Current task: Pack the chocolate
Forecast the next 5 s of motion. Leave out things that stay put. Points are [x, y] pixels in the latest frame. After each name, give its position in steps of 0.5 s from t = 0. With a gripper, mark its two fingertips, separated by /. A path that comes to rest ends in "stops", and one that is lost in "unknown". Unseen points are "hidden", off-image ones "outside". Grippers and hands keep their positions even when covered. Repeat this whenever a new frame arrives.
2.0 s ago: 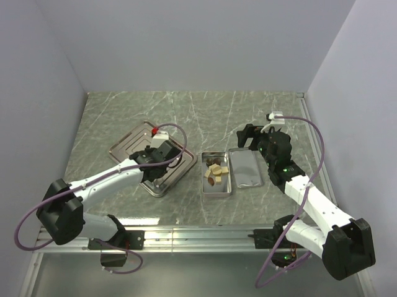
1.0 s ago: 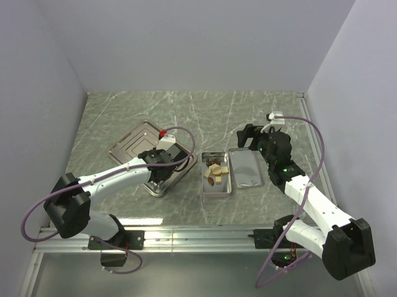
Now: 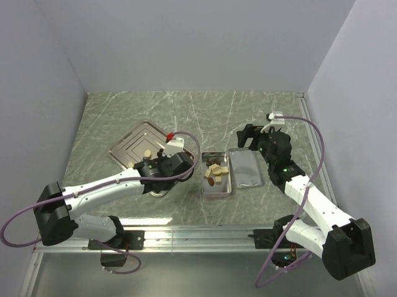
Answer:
metal tongs: [166, 169] [170, 170] [173, 171] [174, 171] [175, 171] [179, 172] [184, 174] [169, 163] [142, 162] [141, 165] [145, 166]
dark oval chocolate: hidden hidden hidden hidden [191, 155] [197, 158] [206, 166] stops
robot's left gripper: [164, 166]/[171, 167] [173, 165]/[181, 168] [174, 171]/[182, 173] [177, 172]/[180, 173] [174, 170]/[178, 171] [181, 173]/[184, 175] [185, 176]/[188, 178] [174, 167]/[177, 168] [143, 160]/[148, 159] [139, 162]/[147, 161] [142, 163]/[151, 163]

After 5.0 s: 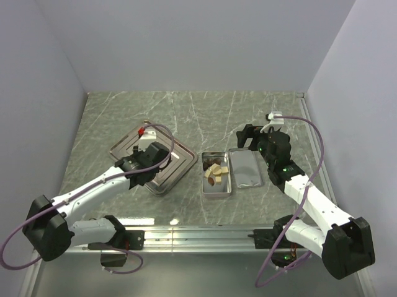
metal tongs: [145, 166] [147, 167] [148, 168] [149, 169] [148, 170] [150, 178] [151, 180] [151, 180] [151, 179] [152, 184] [154, 188]
robot's left gripper: [142, 163]/[151, 163] [146, 166]/[154, 166] [148, 167]/[152, 168] [150, 167]/[155, 167] [151, 167]/[159, 167] [153, 167]/[161, 167] [145, 167]/[165, 169] [149, 170]/[169, 173] [149, 171]/[168, 174] [159, 176]/[167, 177] [163, 177]/[163, 177]

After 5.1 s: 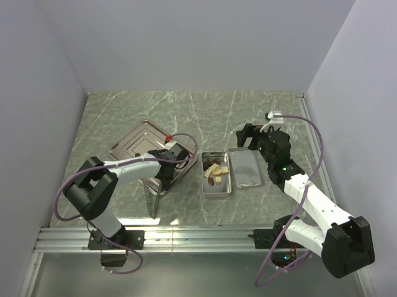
metal tongs: [154, 189] [151, 159] [124, 137] [109, 130] [104, 130] [104, 132] [104, 132] [104, 132] hidden hidden [104, 132]
robot's left gripper: [162, 176]/[162, 176] [154, 144]/[154, 144] [124, 128]/[124, 128] [112, 113]/[112, 113] [111, 122]/[111, 122] [111, 127]/[114, 128] [103, 125]/[119, 128] [90, 106]/[111, 107] [107, 87]/[130, 85] [124, 115]/[143, 109] [136, 122]/[155, 120]
robot's right gripper: [238, 131]/[257, 131] [238, 131]/[257, 131] [237, 132]/[256, 132] [236, 131]/[256, 131] [236, 131]/[255, 131] [236, 131]/[255, 131] [235, 131]/[254, 131] [235, 132]/[254, 131] [237, 131]/[256, 131] [242, 133]/[262, 136] [248, 143]/[263, 148]

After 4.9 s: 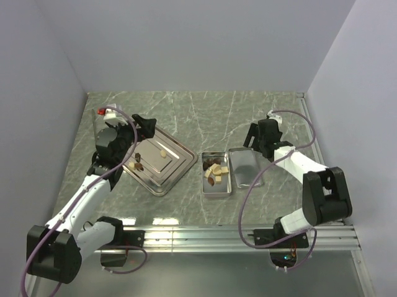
tin lid with blue rabbit print: [246, 168] [246, 168] [242, 164] [239, 161] [244, 153] [231, 153] [218, 160] [217, 158] [213, 152] [205, 127] [202, 129]
rectangular tin box: [216, 174] [216, 174] [210, 174] [204, 174] stops
dark oval chocolate: [205, 166] [205, 166] [201, 165] [197, 165] [197, 165] hidden hidden hidden hidden [197, 165] hidden
robot's left gripper: [136, 122]/[155, 119] [134, 123]/[153, 121] [133, 125]/[152, 124] [138, 128]/[156, 128] [167, 132]/[180, 141] [194, 146]/[202, 160] [203, 148]/[213, 161] [215, 156]/[216, 157] [214, 151]/[216, 152] [205, 131]/[207, 131] [202, 132]/[203, 132]
robot's right gripper: [248, 142]/[265, 147] [246, 149]/[258, 153] [248, 151]/[250, 152] [255, 151]/[255, 151] [263, 142]/[263, 142] [249, 137]/[249, 137] [232, 142]/[232, 142] [230, 142]/[230, 142] [223, 139]/[238, 137] [194, 156]/[210, 149] [191, 151]/[206, 147]

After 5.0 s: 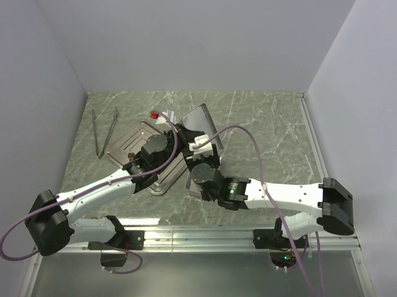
tin lid with blue rabbit print: [202, 129] [203, 129] [212, 128] [216, 133] [205, 147] [204, 152] [206, 158] [206, 162] [205, 164] [206, 167] [206, 168]
robot's left gripper: [202, 132]/[203, 132] [196, 133]/[205, 132] [179, 129]/[198, 133] [185, 137]/[195, 149] [190, 136]/[195, 153] [190, 141]/[191, 145] [196, 154]/[197, 155] [196, 154]/[196, 155] [196, 157]/[197, 158] [198, 159]/[199, 160] [197, 161]/[198, 161]
robot's right gripper: [192, 151]/[206, 147] [199, 150]/[201, 149] [210, 144]/[212, 144] [220, 144]/[222, 144] [207, 163]/[208, 161] [202, 166]/[203, 165] [200, 175]/[207, 170] [200, 174]/[207, 172] [199, 176]/[207, 176] [200, 177]/[213, 176] [202, 179]/[215, 178]

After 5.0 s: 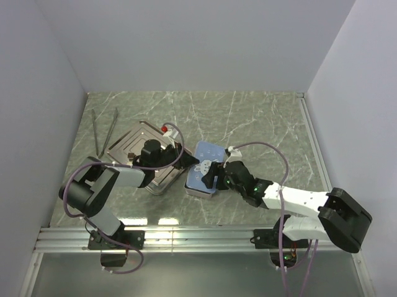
robot's left gripper: [197, 161]/[198, 161] [191, 160]/[196, 161] [189, 163]/[195, 164] [190, 163]/[196, 165] [192, 164]/[199, 167] [193, 165]/[200, 168] [195, 166]/[201, 170] [194, 166]/[200, 170] [191, 166]/[199, 169] stops
robot's right gripper: [202, 179]/[215, 178] [200, 177]/[214, 176] [197, 172]/[209, 171] [201, 169]/[214, 169] [203, 169]/[217, 169] [204, 167]/[218, 168] [205, 166]/[221, 167] [207, 166]/[223, 167] [205, 165]/[222, 166] [196, 172]/[213, 172] [189, 183]/[207, 180]

